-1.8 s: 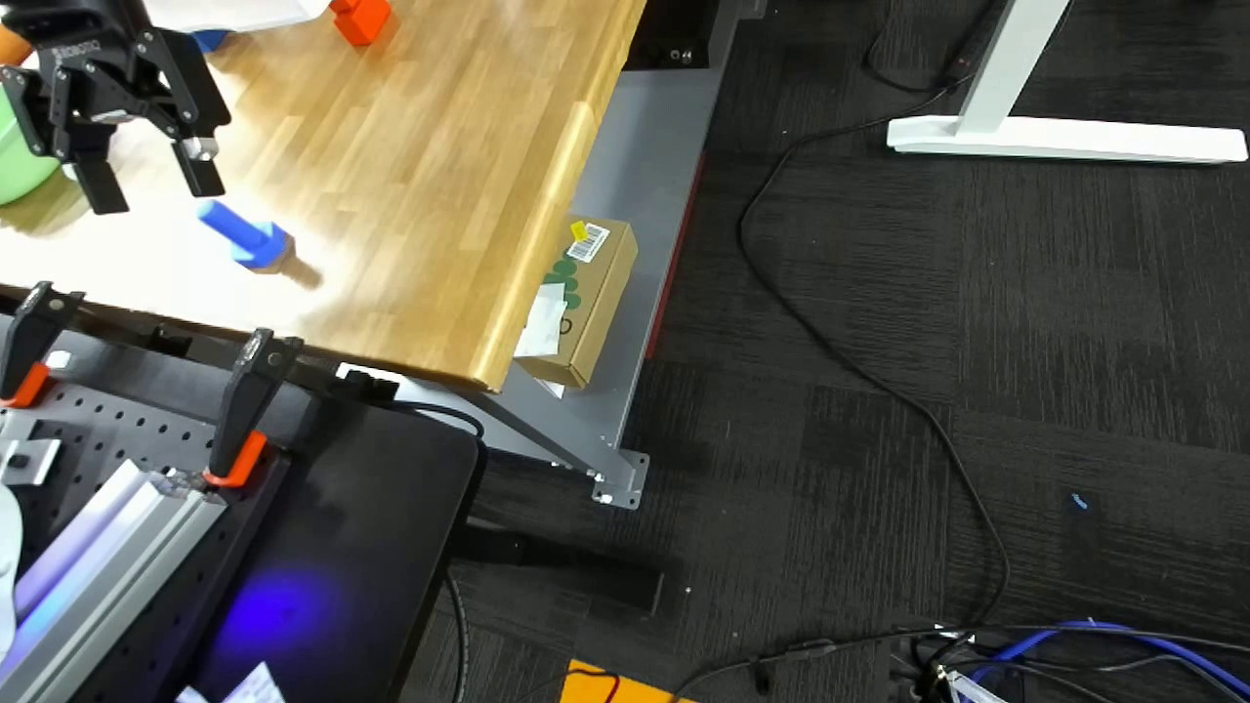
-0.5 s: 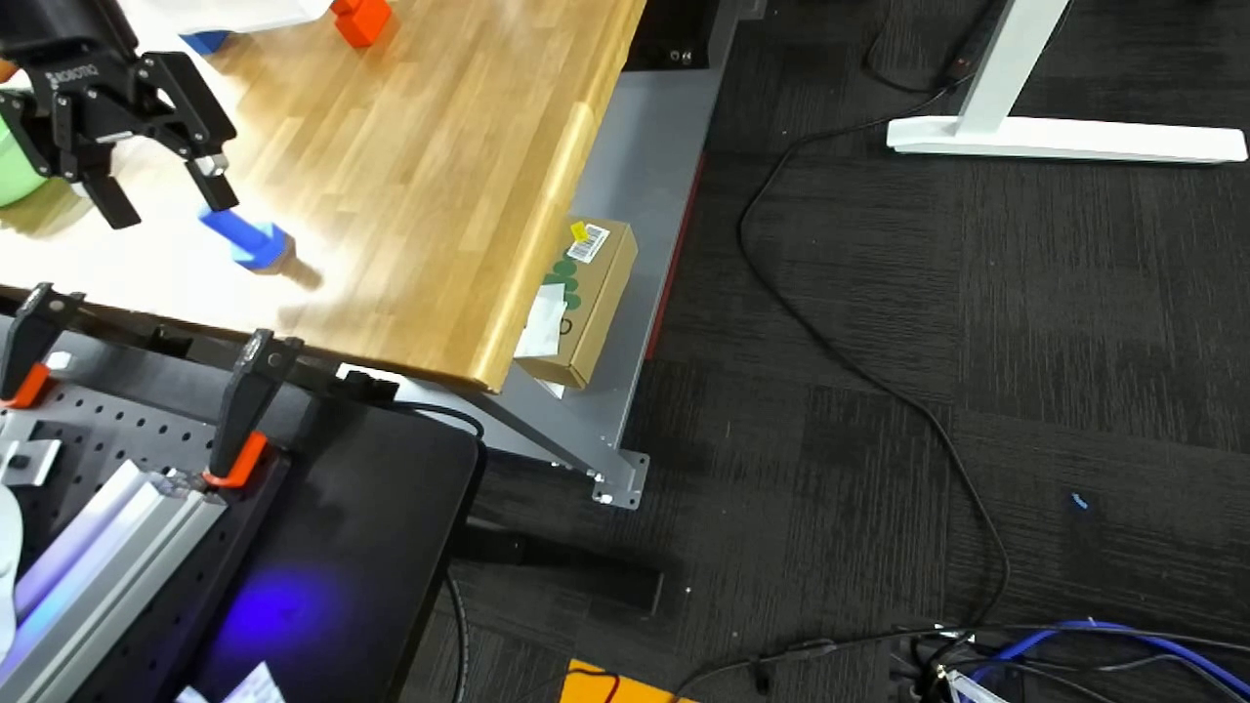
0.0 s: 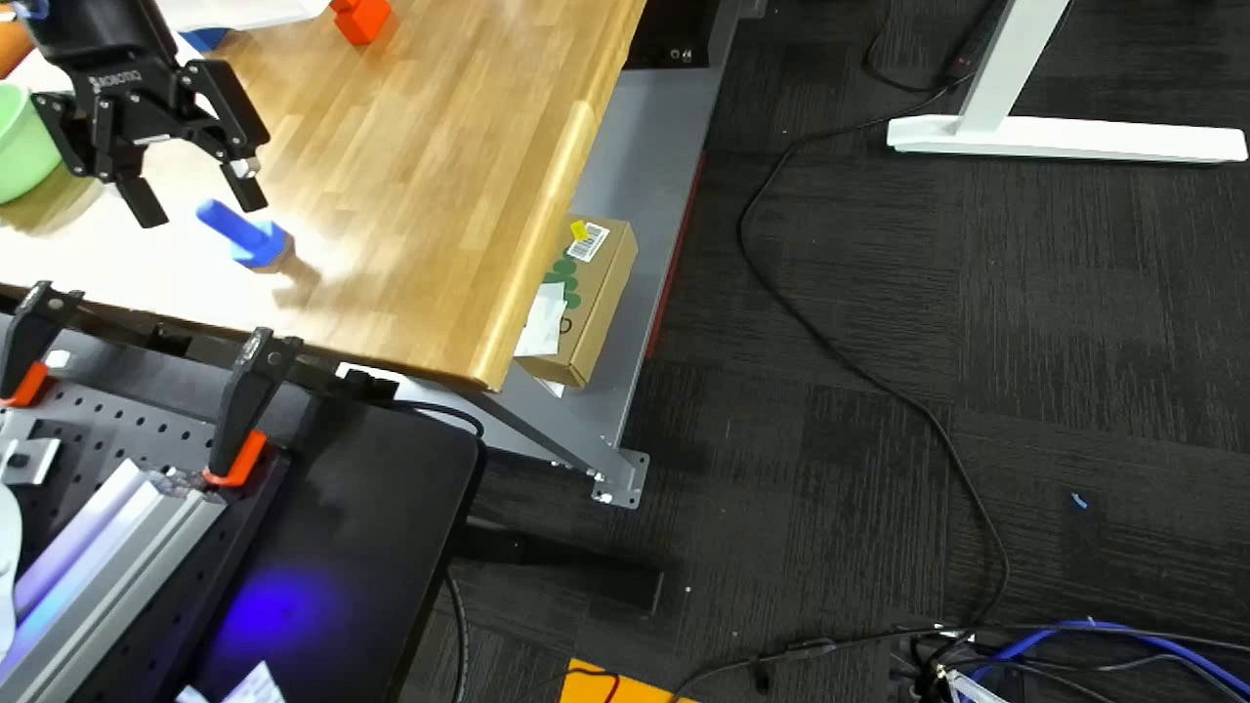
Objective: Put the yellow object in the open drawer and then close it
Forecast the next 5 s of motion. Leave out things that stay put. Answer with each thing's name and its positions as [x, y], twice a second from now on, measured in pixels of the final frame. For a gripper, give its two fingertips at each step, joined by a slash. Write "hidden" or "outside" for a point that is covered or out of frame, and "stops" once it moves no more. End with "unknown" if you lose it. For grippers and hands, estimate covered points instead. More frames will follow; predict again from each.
blue toy bolt: [246, 236] [246, 236] [246, 236] [252, 233] [252, 230] [226, 254] [180, 235] [132, 213] [84, 191] [100, 174] [107, 158]
black two-finger gripper: [156, 223]/[254, 207] [162, 224]/[259, 211] [183, 235]/[244, 225] [202, 233]/[231, 227] [203, 230]/[230, 225] [174, 258]/[203, 254] [123, 239]/[151, 232] [71, 217]/[97, 207] [19, 195]/[43, 182] [43, 177]/[64, 160] [52, 160]/[72, 143]

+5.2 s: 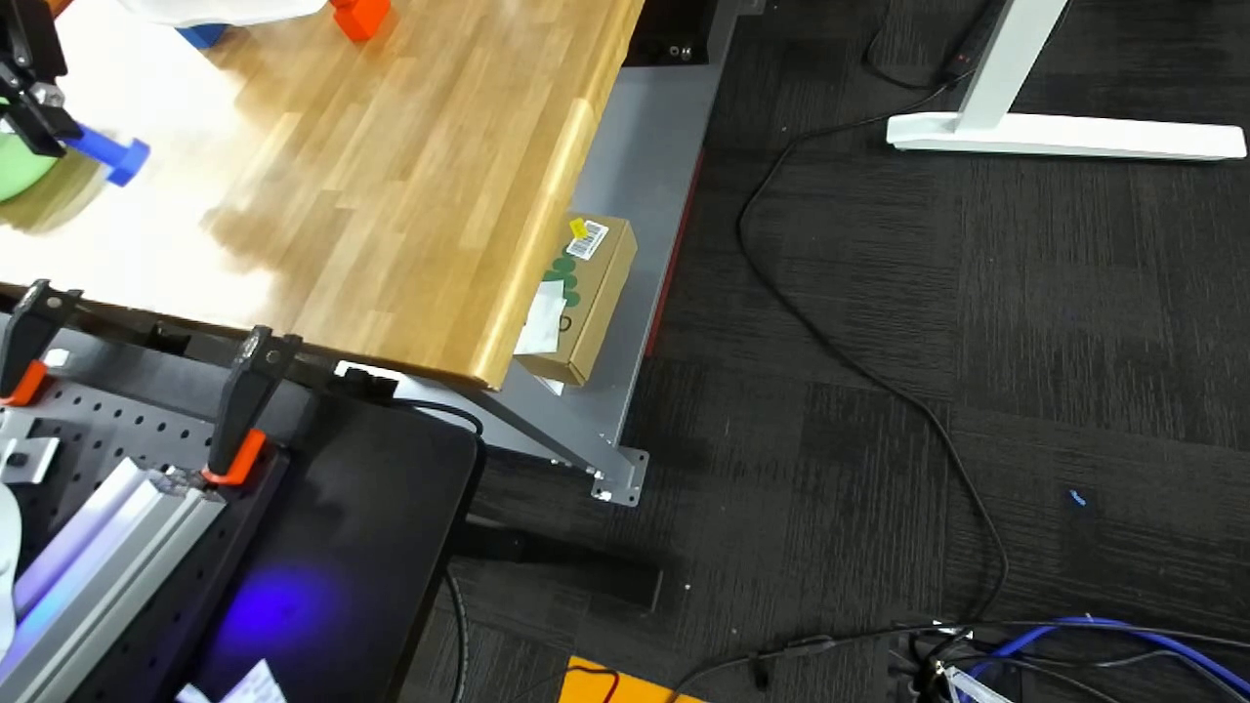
blue toy bolt: [106, 152] [106, 152] [106, 152] [89, 137] [45, 119] [23, 89] [14, 94] [8, 105] hidden hidden hidden
black two-finger gripper: [51, 154]/[70, 137] [50, 154]/[69, 137] [49, 154]/[68, 137] [35, 138]/[55, 120] [4, 116]/[14, 98] outside outside outside outside outside outside

